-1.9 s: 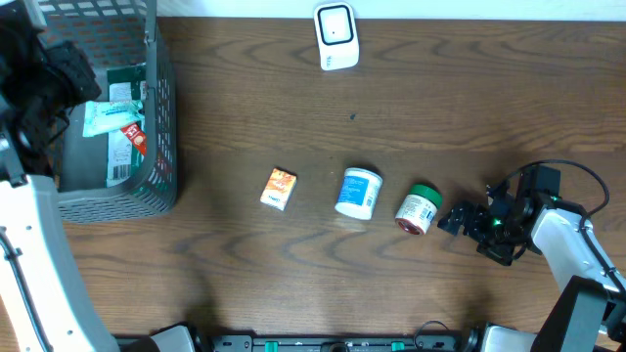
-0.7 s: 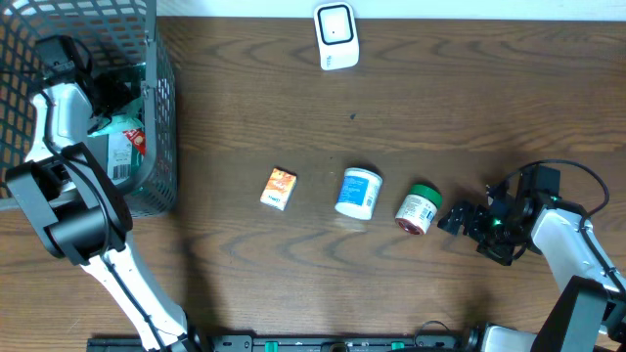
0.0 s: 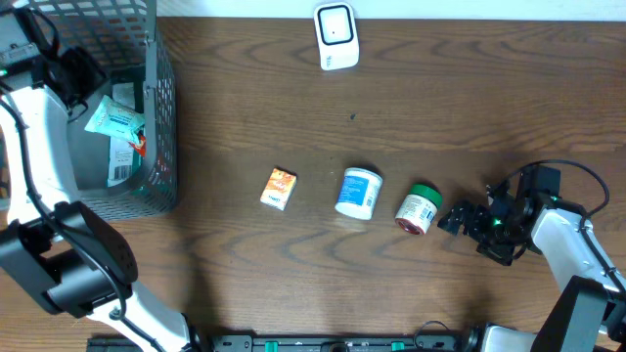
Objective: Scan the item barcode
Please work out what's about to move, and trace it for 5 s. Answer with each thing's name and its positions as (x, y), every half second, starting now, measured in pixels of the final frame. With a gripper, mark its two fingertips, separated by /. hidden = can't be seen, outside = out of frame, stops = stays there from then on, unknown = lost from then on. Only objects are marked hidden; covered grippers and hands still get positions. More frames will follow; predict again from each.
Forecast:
mint wipes packet: (115, 119) (89, 95) (63, 71) (133, 71) (255, 101) (278, 109) (264, 108) (249, 126) (245, 132) stops
robot's left gripper: (71, 98)/(97, 73) (117, 132)/(124, 121) (74, 94)/(77, 90) (135, 68)/(139, 64) (274, 119)/(279, 116) (264, 102)/(270, 103) (255, 113)/(259, 116) (251, 115)/(268, 129) (232, 93)/(265, 101) (20, 77)/(63, 48) (86, 147)/(117, 124)

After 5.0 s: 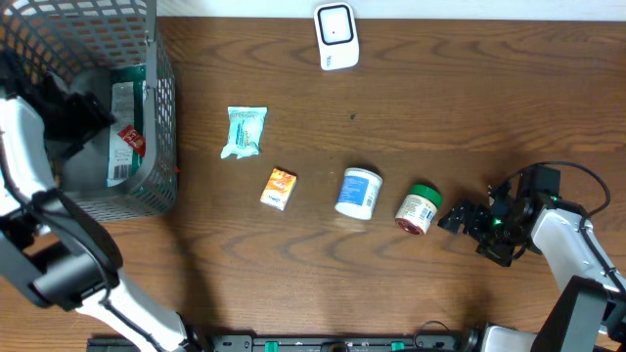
green 3M package: (128, 126) (128, 124) (129, 123) (129, 121) (135, 117) (123, 117) (123, 117) (127, 114) (126, 113) (77, 79) (101, 59)
red coffee stick sachet: (143, 147) (145, 144) (147, 142) (150, 140) (153, 138) (146, 136) (147, 136) (148, 133) (146, 130) (89, 88) (109, 65)
robot's left gripper: (84, 145)/(114, 121) (108, 167)/(138, 147) (126, 157)/(142, 146) (130, 155)/(147, 143) (147, 146)/(148, 145) (122, 151)/(132, 141) (132, 142)/(153, 123) (143, 136)/(148, 132) (144, 134)/(145, 133) (55, 75)/(57, 74) (40, 29)/(42, 28)

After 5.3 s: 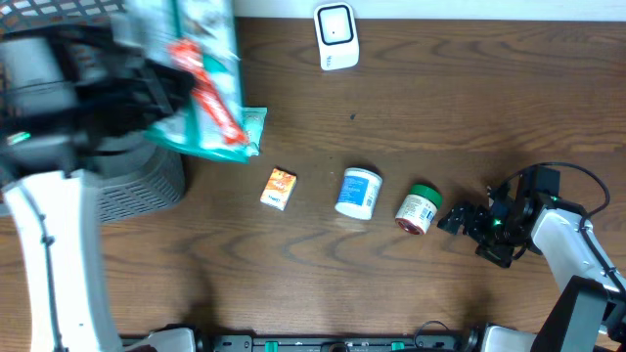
green 3M package: (191, 74) (293, 138) (307, 155) (313, 162) stops
red coffee stick sachet: (207, 93) (308, 161) (335, 175) (348, 180) stops
white tub with blue label: (359, 193) (359, 193) (362, 194) (372, 198) (380, 200) stops
grey plastic basket: (87, 109) (87, 109) (87, 109) (87, 109) (78, 110) (70, 110) stops
robot's left gripper: (197, 84)/(198, 83) (293, 153)/(295, 153) (293, 163)/(310, 159) (250, 143)/(277, 135) (162, 163)/(180, 158) (137, 168)/(160, 160) (144, 143)/(181, 130) (153, 147)/(198, 132) stops
robot's right gripper: (441, 225)/(475, 250) (441, 225)/(475, 250) (441, 225)/(475, 250) (441, 225)/(475, 250) (441, 225)/(475, 250) (443, 219)/(477, 243) (456, 208)/(485, 230) (450, 164)/(489, 188) (432, 182)/(464, 210) (422, 183)/(447, 209) (420, 188)/(441, 208)

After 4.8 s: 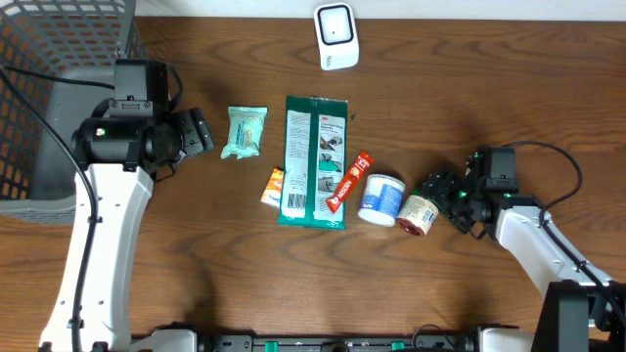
white tub with blue label: (381, 200) (376, 199) (371, 197) stops
jar with green lid: (420, 211) (422, 203) (424, 194) (424, 186) (427, 184) (426, 184) (425, 184) (425, 184) (426, 184) (439, 149) (401, 8)
robot's right gripper: (418, 186)/(442, 210) (424, 190)/(442, 205) (434, 169)/(456, 179) (417, 175)/(447, 179) (419, 156)/(464, 157) (410, 184)/(448, 188) (413, 179)/(445, 183) (411, 179)/(441, 180) (415, 182)/(441, 183) (425, 146)/(454, 146) (386, 1)/outside

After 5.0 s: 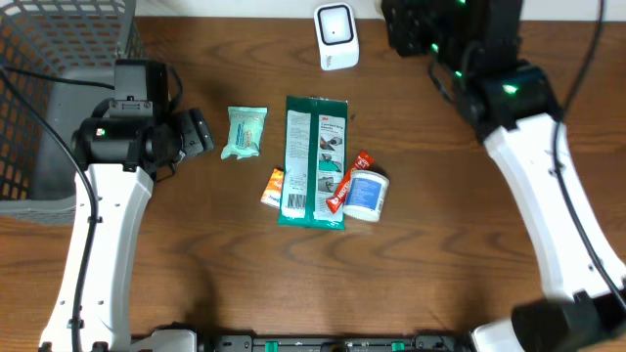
jar with green lid: (401, 8) hidden hidden (350, 13) (392, 26) (525, 106) (551, 169) (549, 173) stops
robot's right gripper: (386, 1)/outside outside (333, 8)/(354, 9) (329, 5)/(349, 4) (379, 0)/(398, 7) (538, 104)/(566, 121) (536, 160)/(559, 176) (528, 159)/(570, 185) (446, 111)/(484, 134) (351, 165)/(393, 175) (351, 181)/(389, 192)

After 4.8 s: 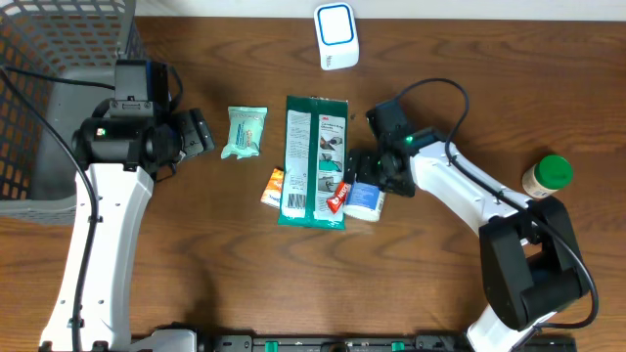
white tub with blue label: (366, 196) (375, 197) (391, 175) hidden (413, 154) (413, 154) (413, 154) (413, 154) (412, 154) (405, 141) (377, 76)
robot's right gripper: (348, 176)/(389, 187) (361, 177)/(387, 184) (394, 143)/(426, 149) (400, 124)/(431, 133) (396, 128)/(441, 137) (396, 119)/(449, 119) (450, 114)/(509, 117) (404, 136)/(449, 143) (384, 150)/(427, 155) (393, 151)/(424, 154) (363, 86)/(401, 82)

